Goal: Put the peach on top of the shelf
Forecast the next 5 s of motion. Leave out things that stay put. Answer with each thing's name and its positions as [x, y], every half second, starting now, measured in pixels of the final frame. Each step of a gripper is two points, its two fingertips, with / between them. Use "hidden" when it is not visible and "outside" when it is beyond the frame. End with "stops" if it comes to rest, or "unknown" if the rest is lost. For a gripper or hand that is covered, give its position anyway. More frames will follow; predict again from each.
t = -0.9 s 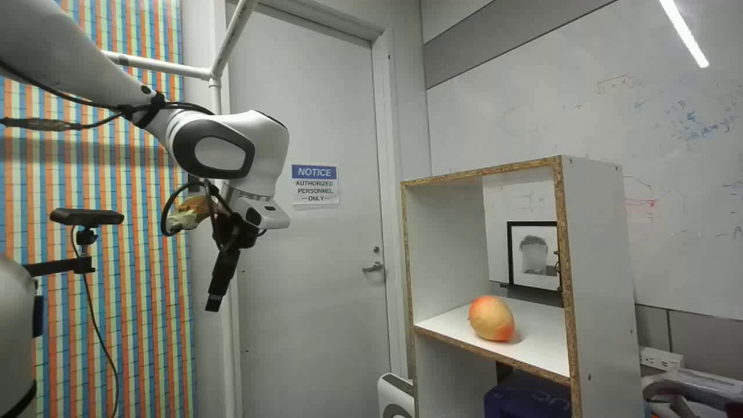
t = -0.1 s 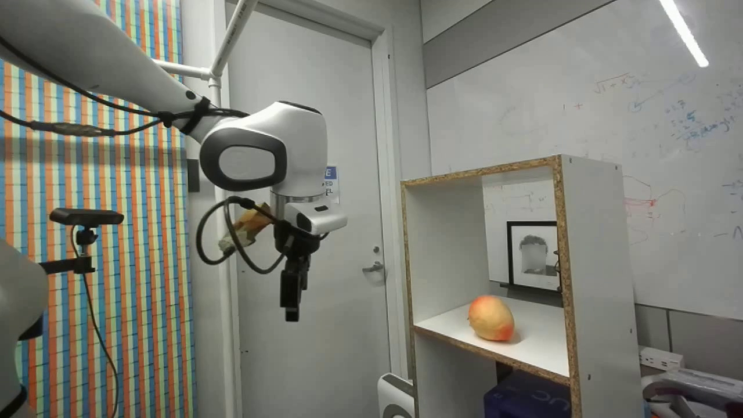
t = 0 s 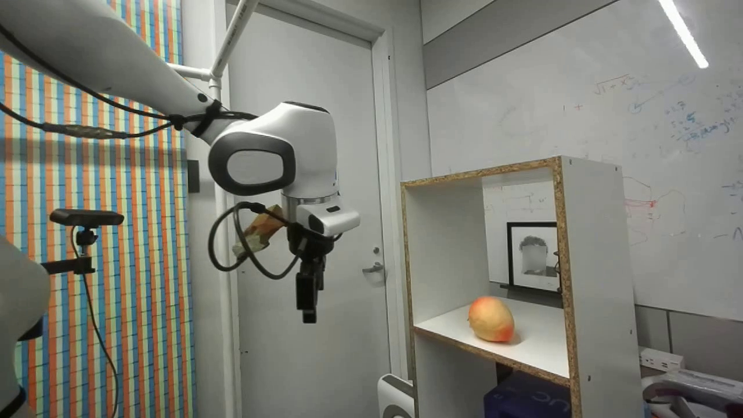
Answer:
orange-red peach: [491, 318] [491, 318] [491, 318] [491, 318] [491, 318] [493, 314] [470, 316] [409, 292] [410, 200] [441, 167] [469, 152]
gripper: [309, 320]/[316, 291] [404, 314]/[400, 286] [456, 327]/[445, 302] [484, 320]/[470, 296] [488, 335]/[474, 309] [493, 333]/[480, 311] [480, 331]/[469, 310] [405, 311]/[400, 293] [407, 209]/[401, 196] [439, 168]/[434, 156] [474, 167]/[469, 154]

